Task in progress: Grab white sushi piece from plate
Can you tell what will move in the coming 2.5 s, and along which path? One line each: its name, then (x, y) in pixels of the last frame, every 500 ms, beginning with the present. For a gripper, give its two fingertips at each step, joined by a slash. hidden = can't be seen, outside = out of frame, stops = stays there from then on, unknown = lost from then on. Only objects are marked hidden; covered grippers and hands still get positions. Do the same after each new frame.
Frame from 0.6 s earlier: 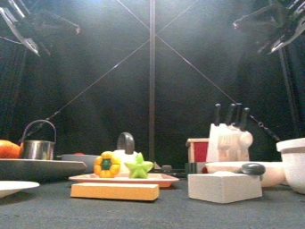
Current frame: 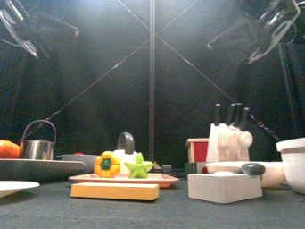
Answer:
right gripper: (209, 45)/(210, 48) (212, 84)/(205, 92) (216, 122)/(199, 135) (221, 153)/(198, 157) (227, 184)/(197, 178) (230, 202)/(196, 191)

